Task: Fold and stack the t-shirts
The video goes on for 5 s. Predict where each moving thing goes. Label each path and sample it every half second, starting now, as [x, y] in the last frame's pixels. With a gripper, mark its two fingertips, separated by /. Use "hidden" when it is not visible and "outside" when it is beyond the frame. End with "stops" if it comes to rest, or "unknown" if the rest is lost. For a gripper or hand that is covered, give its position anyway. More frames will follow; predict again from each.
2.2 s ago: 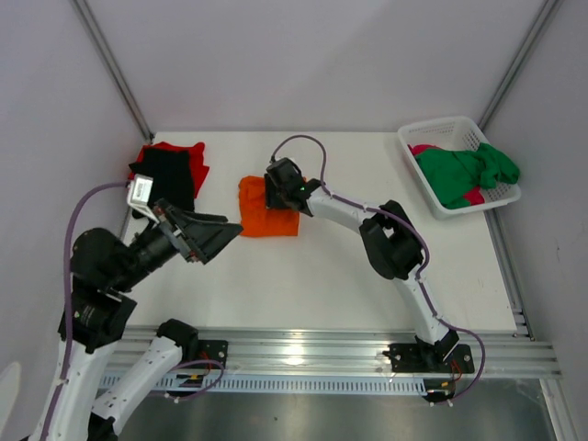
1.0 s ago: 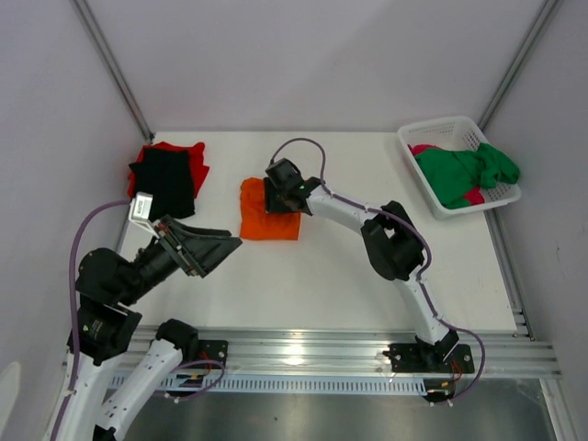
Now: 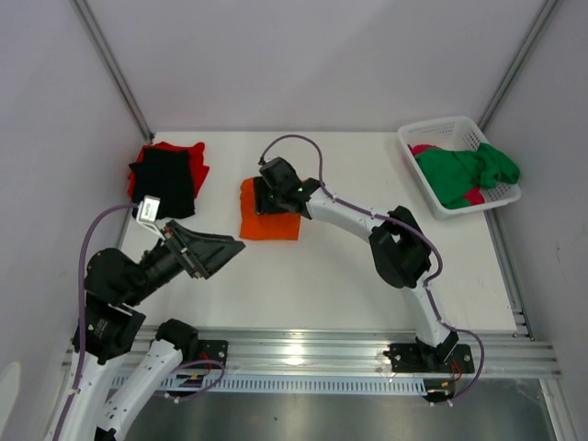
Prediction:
orange folded t-shirt: [271, 209] [274, 212] [282, 227] [291, 248] [292, 252] [292, 252] [292, 252] [292, 252] [292, 252] [292, 252] [290, 248]
robot's left gripper: [234, 236]/[243, 240] [232, 237]/[242, 240] [232, 238]/[242, 240] [243, 236]/[254, 235] [247, 239]/[259, 237] [241, 245]/[253, 245] [239, 247]/[251, 247] [244, 250]/[256, 248] stops
robot's right gripper: [255, 211]/[269, 209] [265, 224]/[278, 224] [274, 249]/[288, 249] [282, 267]/[297, 265] [267, 240]/[283, 236] [272, 238]/[287, 235] [269, 238]/[283, 235] [272, 211]/[287, 209] [293, 223]/[308, 223] [301, 236]/[316, 237] [299, 238]/[313, 239]

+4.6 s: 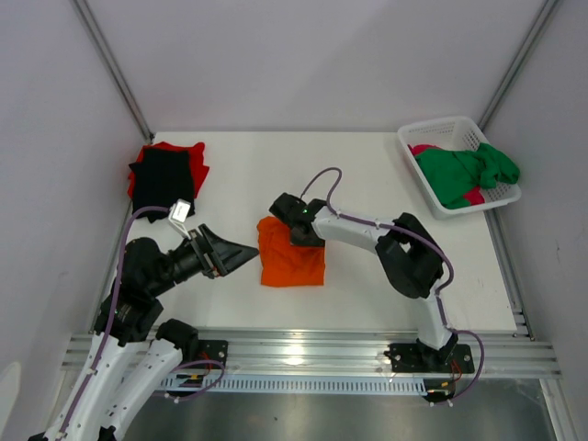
robot's left gripper: [246, 250]/[258, 248] [244, 251]/[257, 248] [249, 252]/[261, 248] [253, 251]/[264, 247] [250, 255]/[262, 250] [250, 255]/[261, 251] [251, 254]/[263, 249] [253, 253]/[264, 248] [195, 235]/[213, 231] [203, 247]/[224, 238] [202, 246]/[223, 237]
robot's right gripper: [303, 241]/[317, 242] [299, 236]/[313, 237] [303, 237]/[319, 237] [309, 266]/[324, 266] [305, 274]/[320, 274] [308, 281]/[323, 281] [310, 270]/[326, 270] [283, 264]/[299, 262] [267, 270]/[282, 267] stops

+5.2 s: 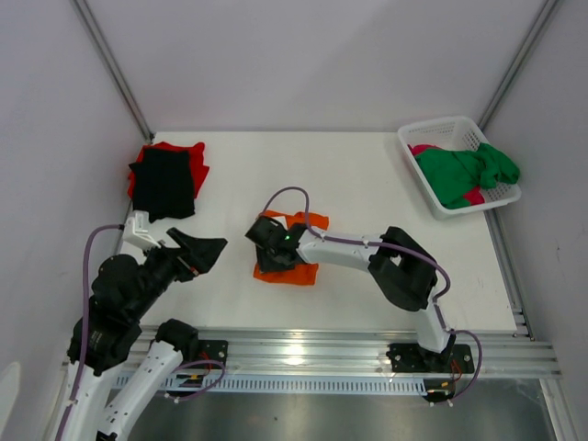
robot's left gripper: [203, 246]/[224, 238] [219, 249]/[240, 240] [225, 246]/[246, 238] [224, 245]/[245, 237] [221, 246]/[242, 237] [233, 259]/[260, 246] [249, 249]/[275, 238] [246, 248]/[274, 237] [244, 244]/[272, 233] [245, 251]/[271, 239] [255, 246]/[276, 232]
robot's right gripper: [265, 269]/[279, 267] [295, 254]/[313, 256] [308, 256]/[325, 261] [305, 261]/[321, 266] [297, 256]/[313, 260] [308, 253]/[325, 257] [321, 254]/[339, 259] [324, 251]/[341, 256] [334, 256]/[351, 261] [338, 258]/[356, 263] [343, 257]/[361, 262]

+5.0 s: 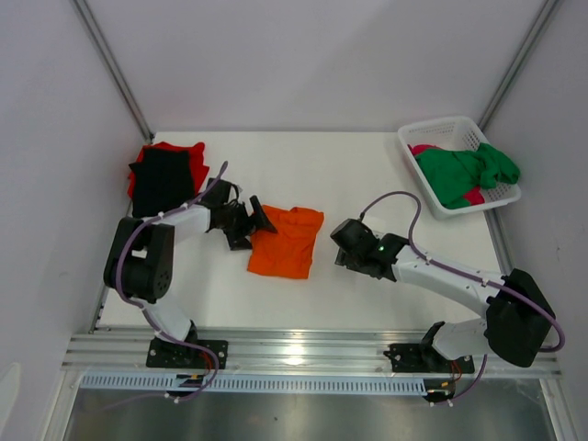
orange folded t-shirt: [284, 242] [284, 242] [284, 242] [284, 242] [287, 242] [286, 243] [279, 235] [274, 234] [273, 238] [255, 216] [238, 208]
robot's left gripper: [255, 246]/[276, 231] [252, 244]/[273, 230] [249, 241]/[270, 228] [259, 240]/[272, 231] [267, 239]/[269, 238] [267, 239]/[267, 239] [260, 225]/[260, 225] [255, 223]/[255, 223] [253, 225]/[253, 225] [245, 200]/[245, 200] [232, 188]/[232, 188]

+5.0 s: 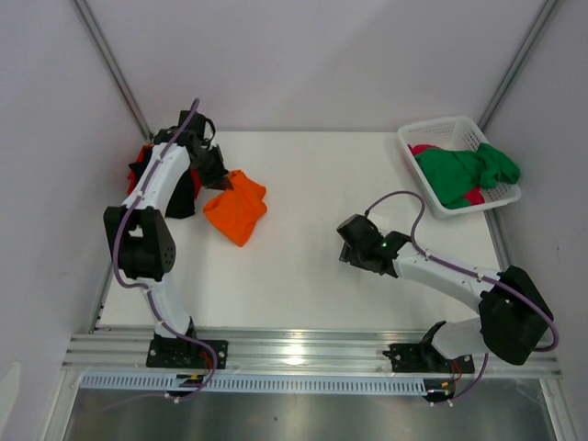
orange folded t-shirt: [236, 208] [225, 196] [213, 184] [196, 183] [190, 170] [175, 175] [174, 180] [170, 181] [166, 181] [162, 181] [158, 181]
robot's left gripper: [232, 189]/[232, 189] [227, 188]/[227, 188] [209, 165]/[209, 165] [189, 166]/[189, 166] [181, 153]/[181, 153] [154, 165]/[154, 165] [152, 188]/[152, 188] [149, 186]/[149, 186] [139, 181]/[139, 181] [135, 174]/[135, 174] [132, 174]/[132, 174]
robot's right gripper: [347, 254]/[365, 260] [347, 256]/[364, 261] [346, 258]/[363, 263] [340, 252]/[358, 257] [338, 251]/[356, 255] [336, 246]/[354, 250] [336, 247]/[353, 250] [331, 251]/[349, 253] [329, 251]/[346, 253] [327, 255]/[345, 257] [326, 256]/[343, 258]

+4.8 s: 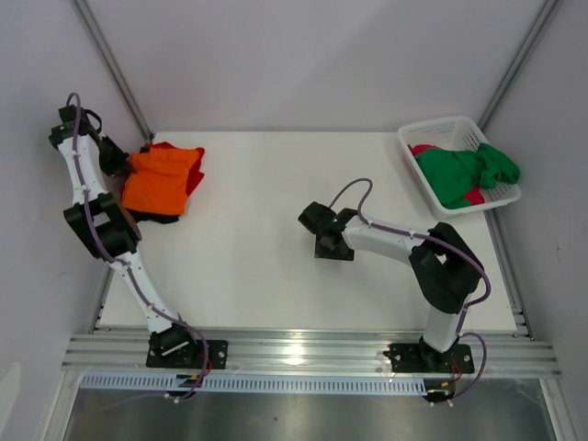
orange folded t-shirt: [160, 181] [157, 182] [156, 182] [156, 176] [151, 177] stops
robot's left gripper: [133, 173]/[133, 173] [128, 176]/[128, 176] [129, 175]/[129, 175] [135, 161]/[135, 161] [123, 164]/[123, 164] [116, 177]/[121, 174] [120, 183]/[145, 166] [144, 172]/[167, 153] [149, 176]/[169, 154] [172, 184]/[186, 160] [182, 185]/[193, 161]
robot's right gripper: [326, 255]/[344, 257] [326, 257]/[343, 258] [325, 260]/[342, 261] [323, 260]/[340, 261] [324, 261]/[341, 261] [324, 261]/[341, 261] [323, 261]/[340, 261] [322, 263]/[339, 264] [333, 271]/[350, 275] [337, 264]/[355, 268] [350, 260]/[369, 263]

